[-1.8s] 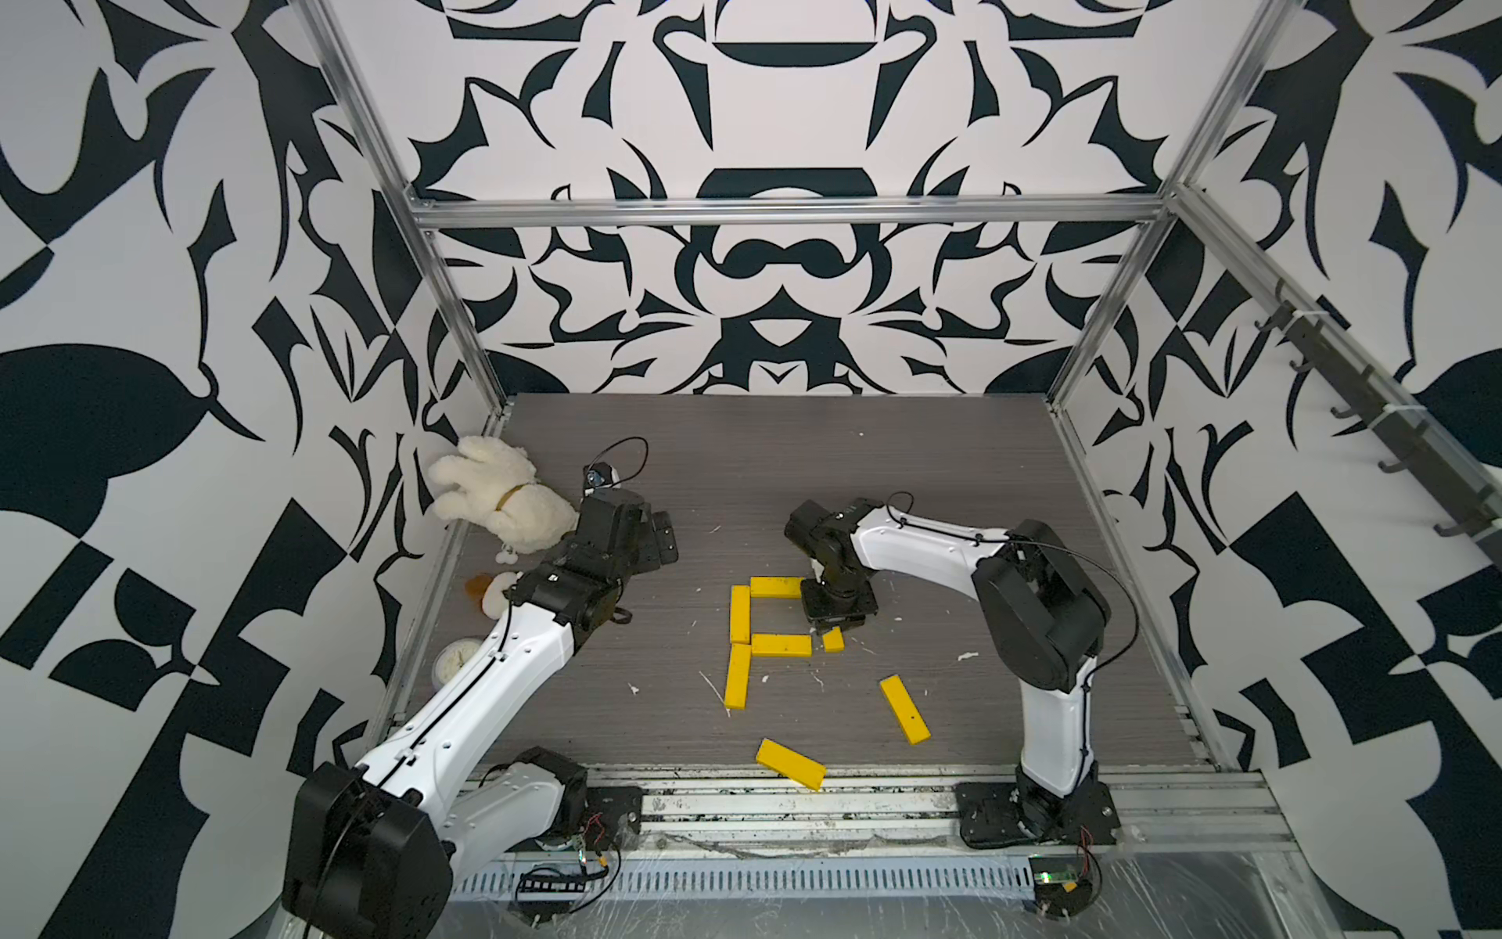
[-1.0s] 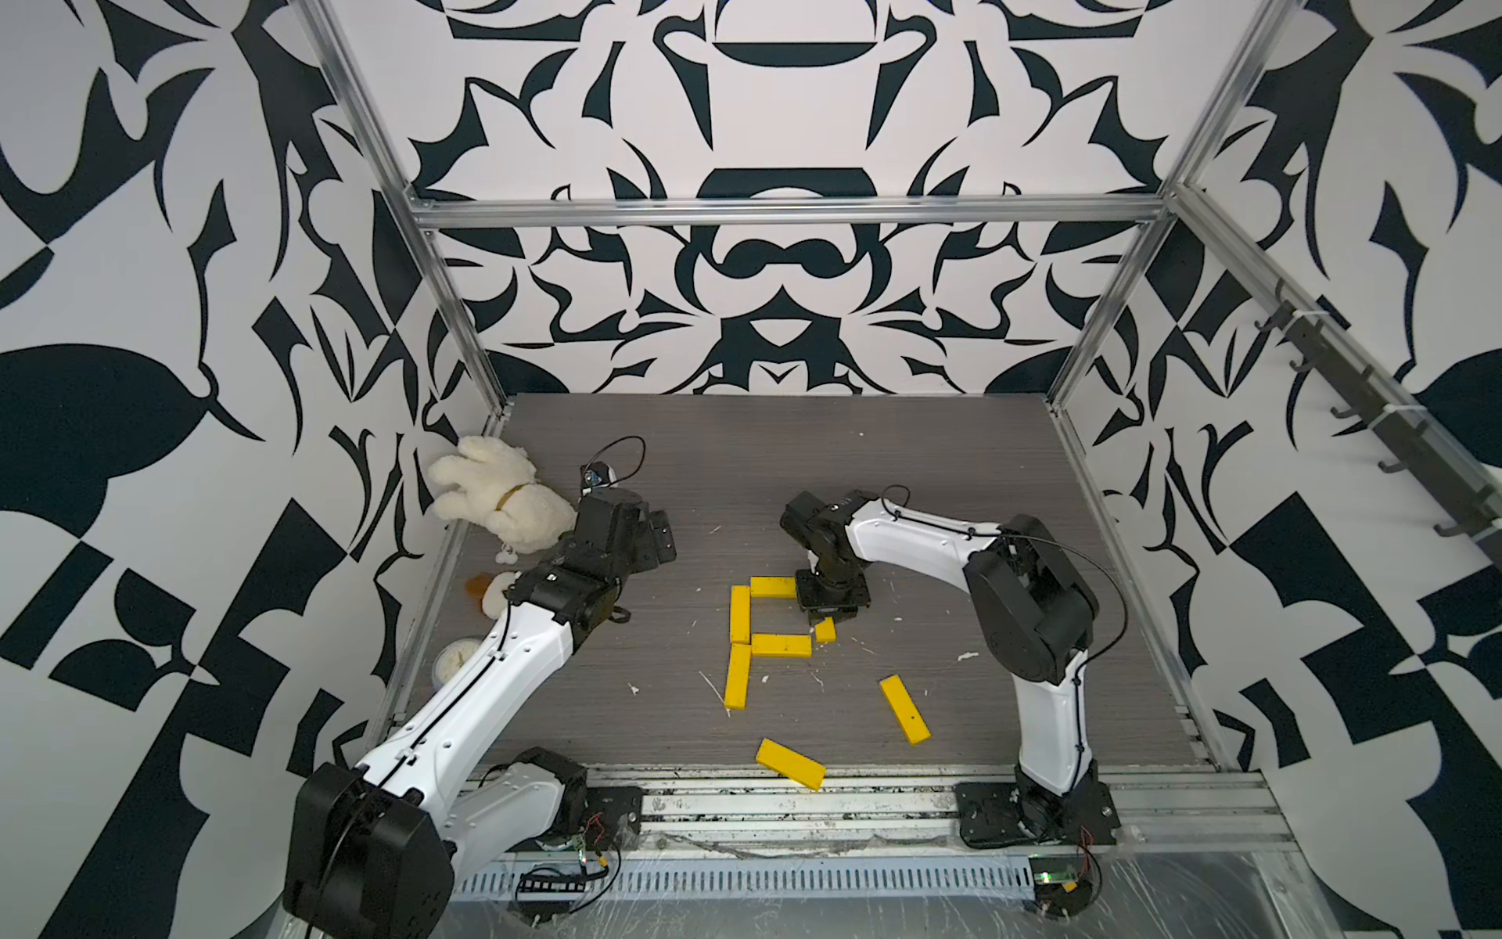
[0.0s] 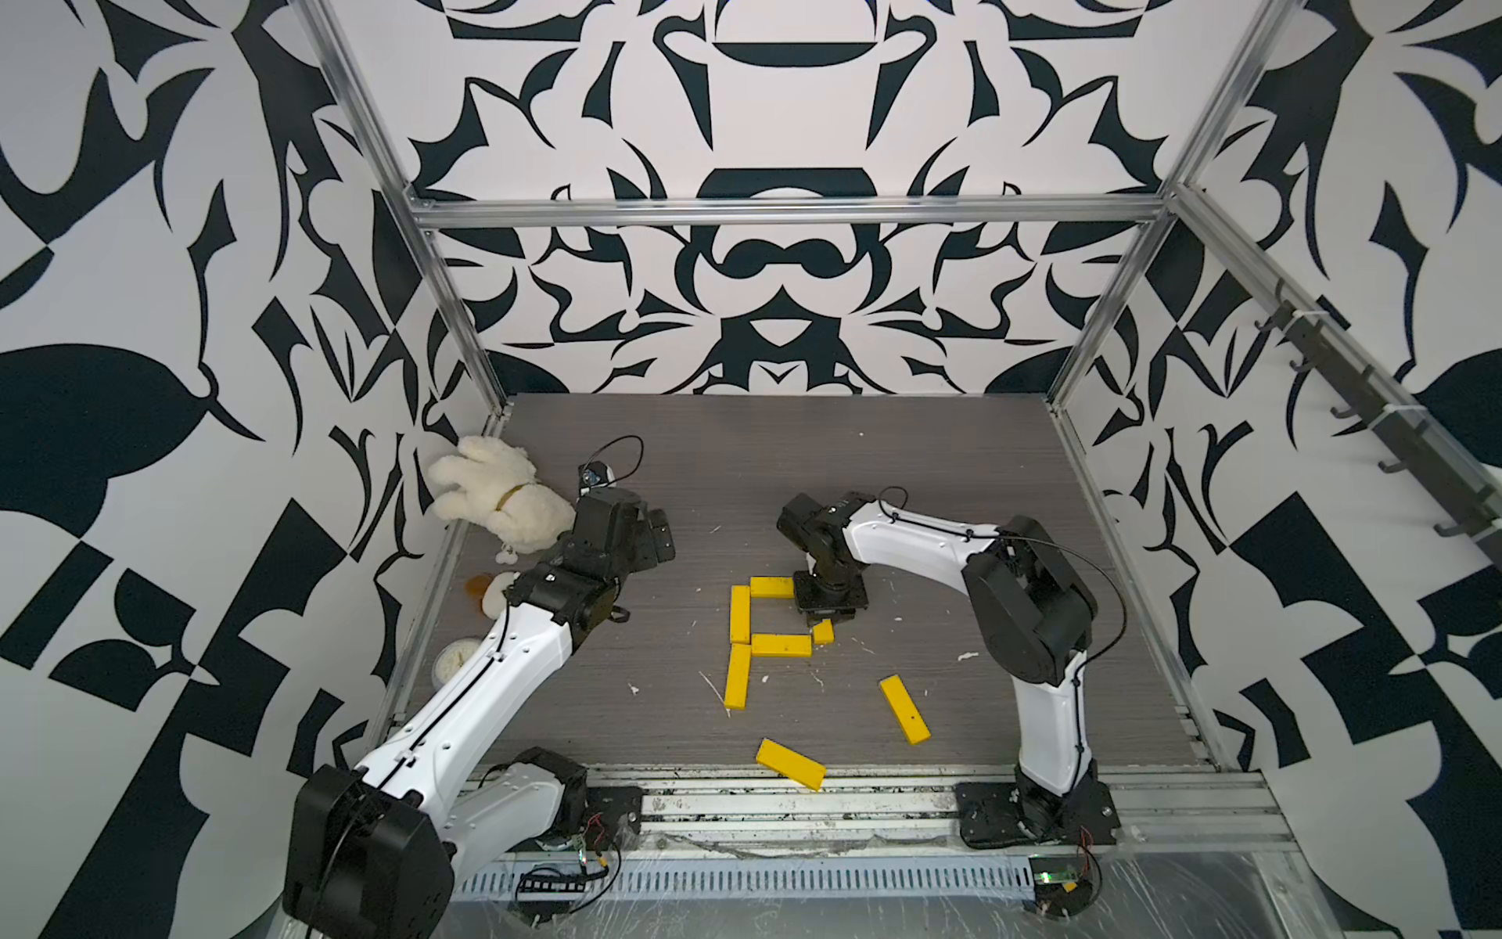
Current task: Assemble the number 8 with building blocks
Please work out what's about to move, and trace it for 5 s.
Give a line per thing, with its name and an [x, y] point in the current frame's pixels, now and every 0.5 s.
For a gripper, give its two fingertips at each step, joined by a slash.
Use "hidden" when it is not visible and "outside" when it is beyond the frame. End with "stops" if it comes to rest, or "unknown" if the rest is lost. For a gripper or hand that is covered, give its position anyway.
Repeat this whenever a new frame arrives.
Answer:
robot's right gripper: [813, 624]/[828, 623] [809, 626]/[829, 625] [810, 617]/[840, 615] [887, 636]/[926, 631] [909, 732]/[952, 724] [875, 728]/[914, 715] [892, 719]/[927, 711] [889, 726]/[916, 719] [876, 719]/[893, 716] [864, 716]/[895, 713] [869, 706]/[885, 705]

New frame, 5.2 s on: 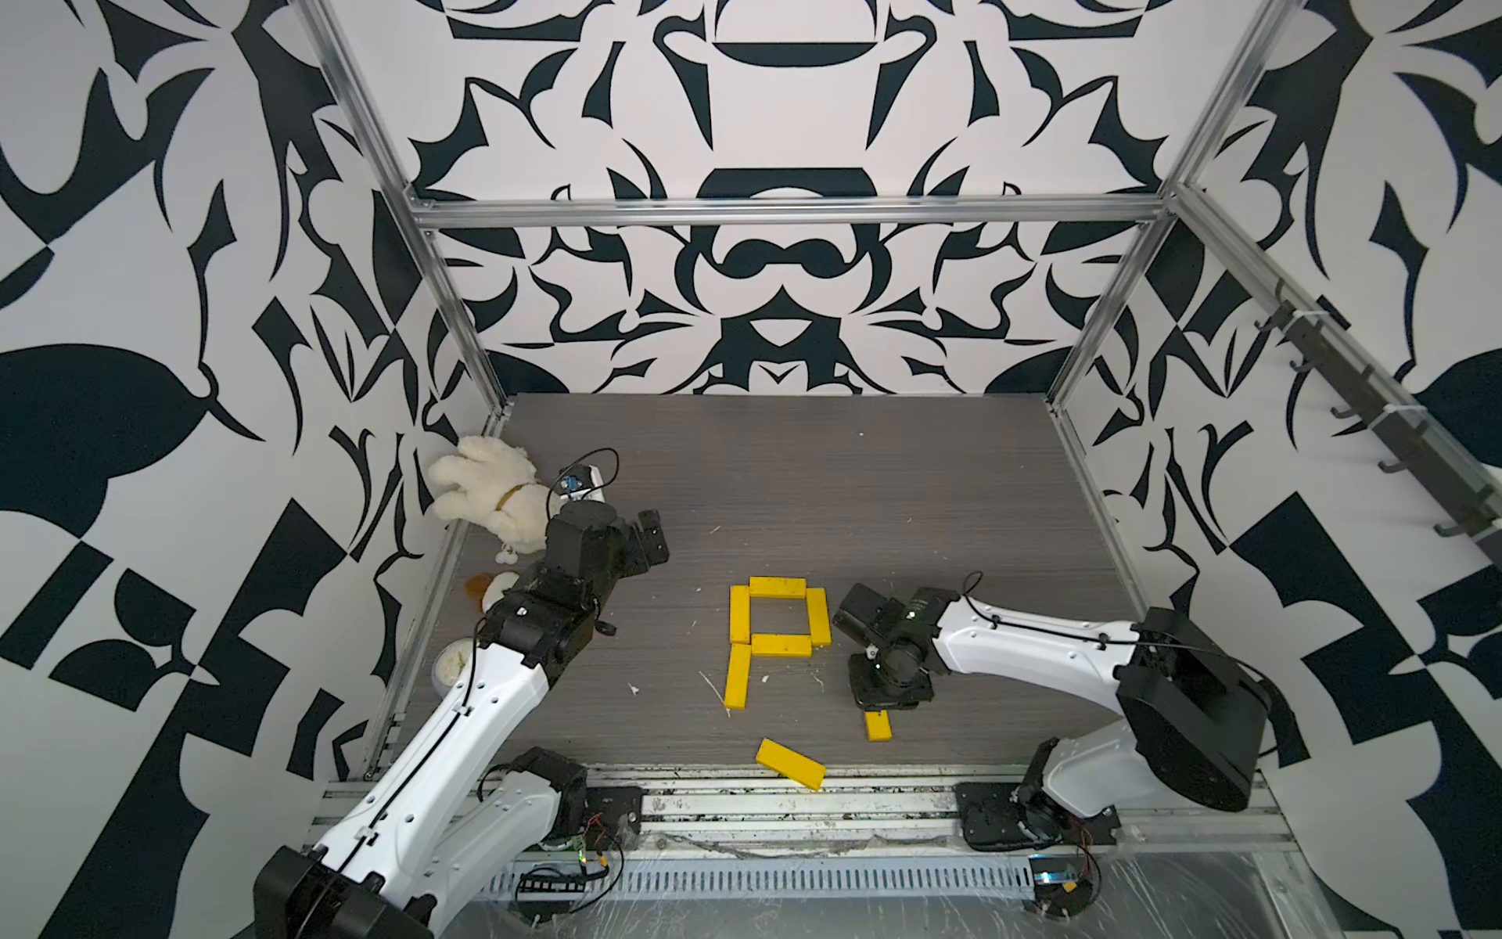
yellow block: [875, 707] [836, 688] [833, 685] [828, 685] [826, 683] [826, 683] [826, 683] hidden hidden [826, 683] [826, 683]
yellow block: [791, 763] [791, 763] [791, 763] [791, 763] [791, 763] [791, 763] [791, 763] [791, 763] [789, 753] [785, 728] [785, 715]
robot's right gripper: [865, 704]/[881, 703] [826, 686]/[842, 685] [823, 686]/[839, 684] [818, 683]/[834, 682] [819, 681]/[851, 679] [809, 696]/[836, 678] [788, 767]/[808, 739] [791, 776]/[800, 752] [793, 760]/[798, 743] [788, 736]/[790, 718] [789, 721]/[790, 704]

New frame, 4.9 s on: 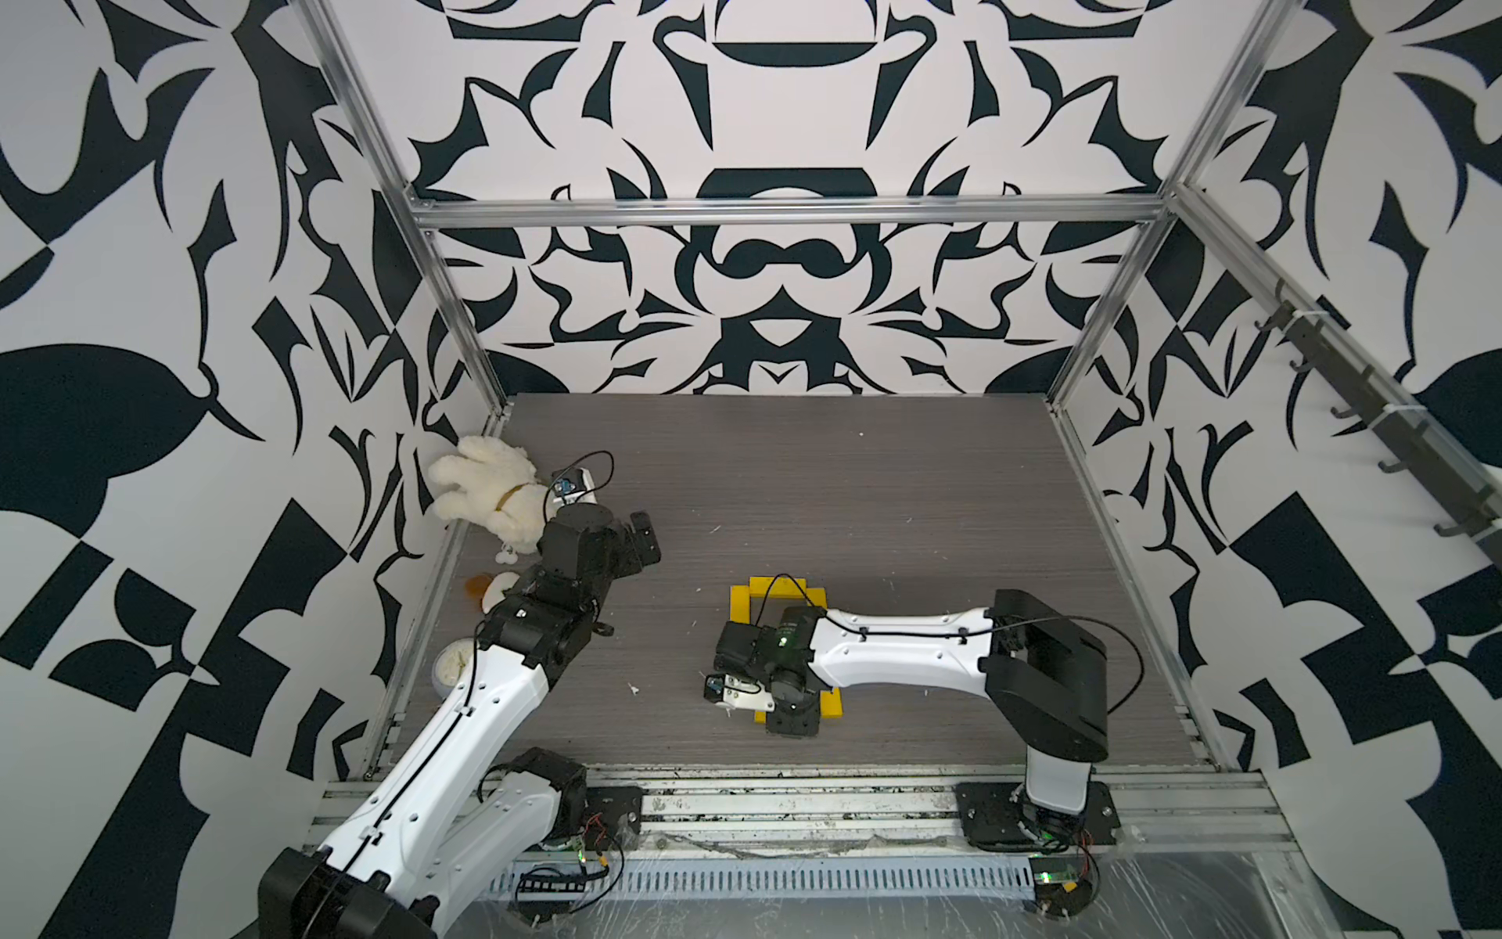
robot's left gripper: [581, 531]/[645, 515] [577, 536]/[641, 520] [575, 537]/[639, 521] [571, 539]/[636, 523] [570, 540]/[635, 523] [569, 543]/[634, 527] [583, 609]/[626, 592] [638, 660]/[671, 653] [652, 673]/[685, 667] [662, 666]/[696, 661] [669, 662]/[703, 658]
robot's right gripper: [791, 722]/[792, 705] [786, 720]/[786, 703] [787, 716]/[787, 699] [786, 712]/[786, 695] [788, 715]/[788, 687] [783, 704]/[785, 674] [881, 705]/[887, 702] [871, 711]/[876, 709] [832, 691]/[836, 689] [841, 693]/[846, 690] [868, 667]/[876, 665]

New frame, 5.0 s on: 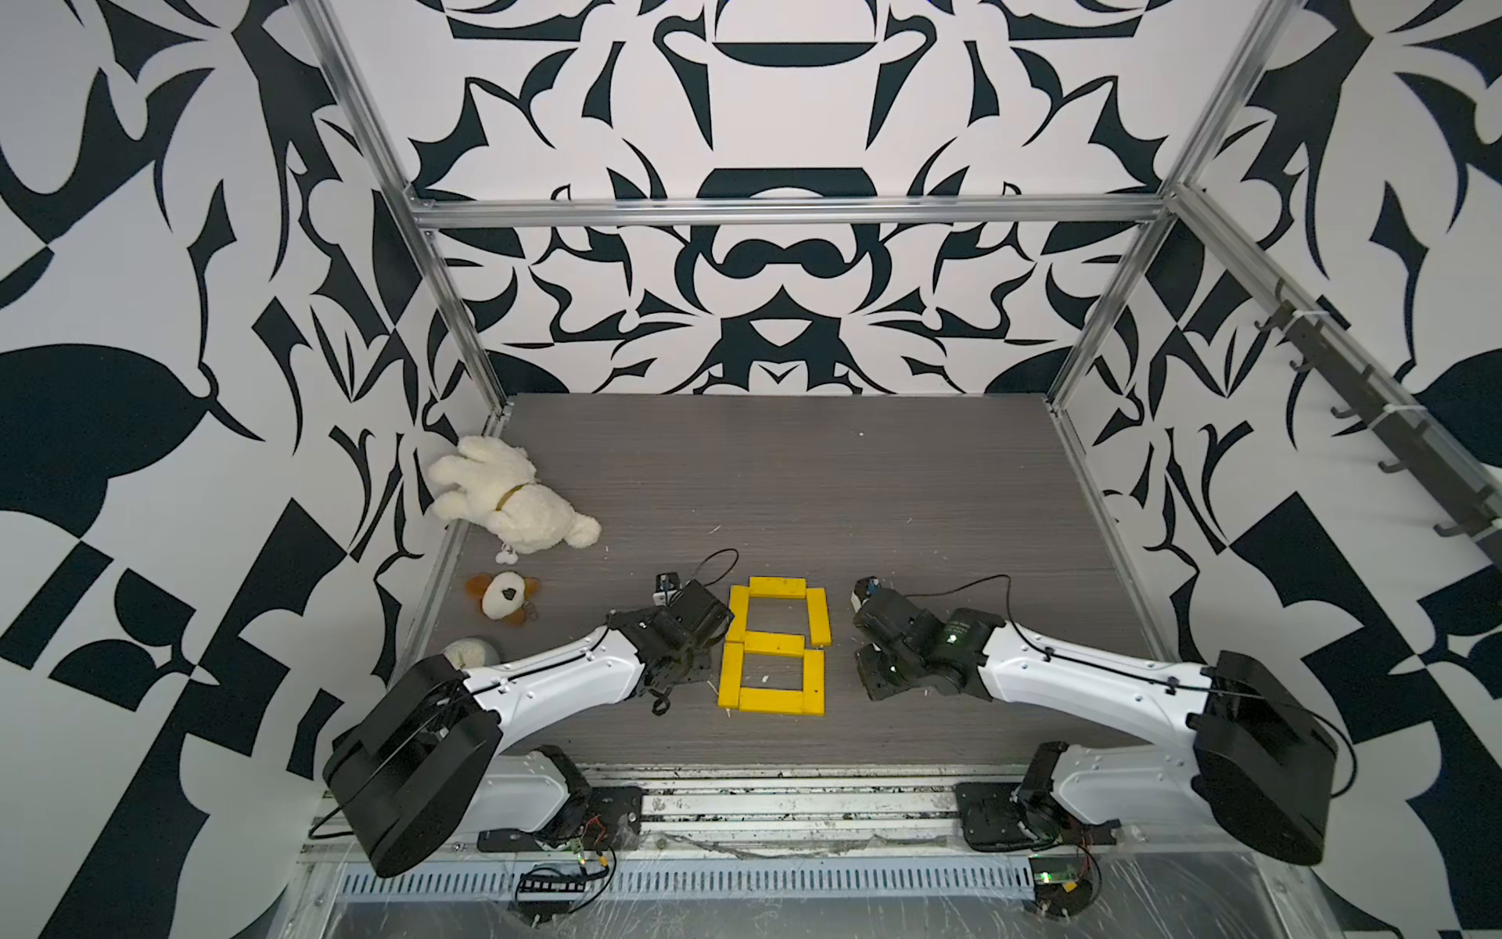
robot's left gripper: [669, 662]/[703, 658] [668, 644]/[705, 643] [669, 625]/[706, 625] [679, 612]/[715, 612] [683, 609]/[719, 610] [683, 609]/[720, 609] [684, 607]/[721, 608] [684, 610]/[721, 611] [667, 604]/[718, 605] [537, 518]/[609, 498] [540, 559]/[599, 549]
robot's right gripper: [868, 668]/[875, 666] [851, 635]/[858, 633] [840, 635]/[846, 632] [833, 632]/[839, 629] [831, 635]/[837, 633] [829, 634]/[835, 631] [842, 640]/[848, 637] [835, 657]/[841, 654] [826, 655]/[852, 641] [898, 551]/[967, 534] [981, 557]/[1051, 571]

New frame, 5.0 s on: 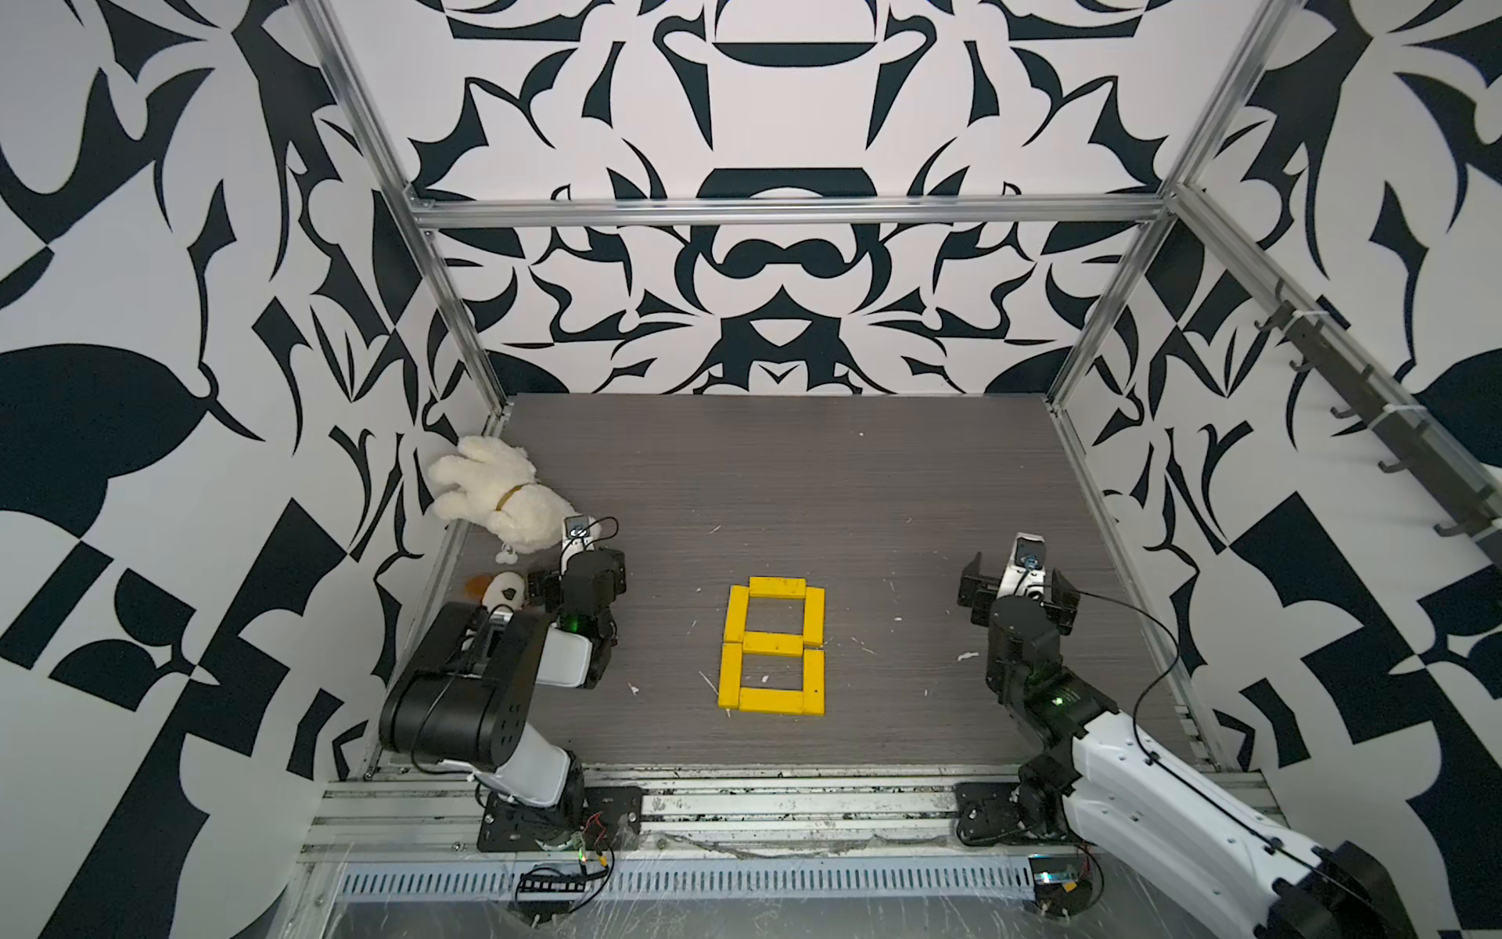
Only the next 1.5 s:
robot's right gripper: [981, 557]/[1051, 571] [975, 549]/[1043, 562] [959, 538]/[1019, 542] [956, 538]/[1016, 543]

